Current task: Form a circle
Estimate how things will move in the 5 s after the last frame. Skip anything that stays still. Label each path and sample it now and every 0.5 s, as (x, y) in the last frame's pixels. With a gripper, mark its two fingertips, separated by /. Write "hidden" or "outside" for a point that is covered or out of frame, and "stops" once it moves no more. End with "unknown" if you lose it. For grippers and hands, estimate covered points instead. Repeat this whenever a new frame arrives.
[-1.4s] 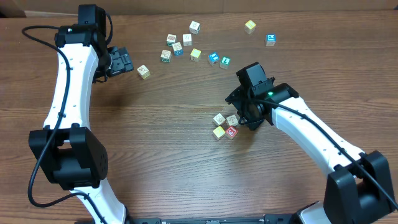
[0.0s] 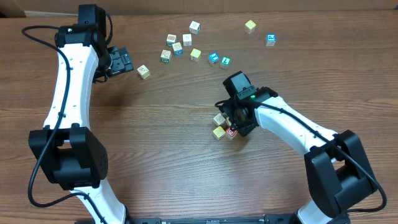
robot's right gripper: (227, 113)/(240, 128) (229, 112)/(241, 126) (232, 113)/(243, 126) (233, 114)/(241, 125) stops

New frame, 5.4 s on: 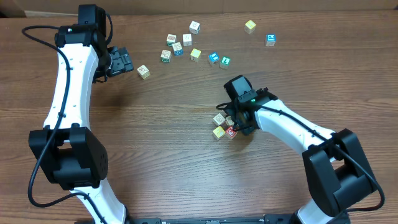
robot's right gripper: (233, 112)/(245, 125) (246, 89)/(255, 97) (279, 85)/(287, 90) (281, 75)/(306, 91) stops

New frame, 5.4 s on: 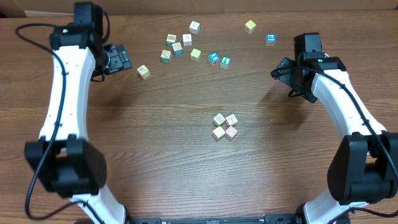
robot's left gripper: (94, 77)/(124, 65) (76, 71)/(111, 58) (96, 74)/(127, 64) (109, 95)/(137, 87) (115, 128)/(142, 123) (116, 140)/(143, 134) (113, 144)/(141, 139) (105, 132)/(138, 132) stops

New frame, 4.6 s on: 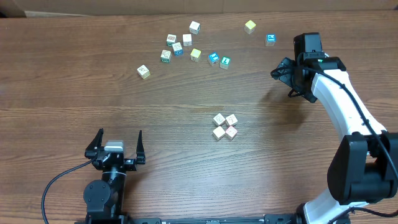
robot's right gripper: (281, 75)/(306, 91) (281, 75)/(306, 91) (281, 75)/(306, 91) (285, 84)/(311, 99) (272, 96)/(300, 104) (268, 106)/(294, 111) (267, 117)/(294, 120) (267, 132)/(293, 133) (268, 135)/(295, 136) (269, 137)/(297, 137) (270, 136)/(298, 136)

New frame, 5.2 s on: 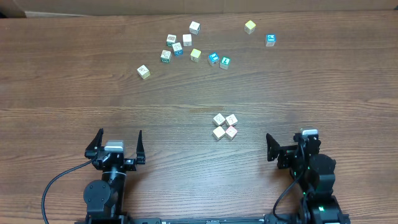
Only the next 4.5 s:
robot's right gripper: (269, 136)/(298, 132) (268, 135)/(297, 126) (272, 131)/(304, 121) stops

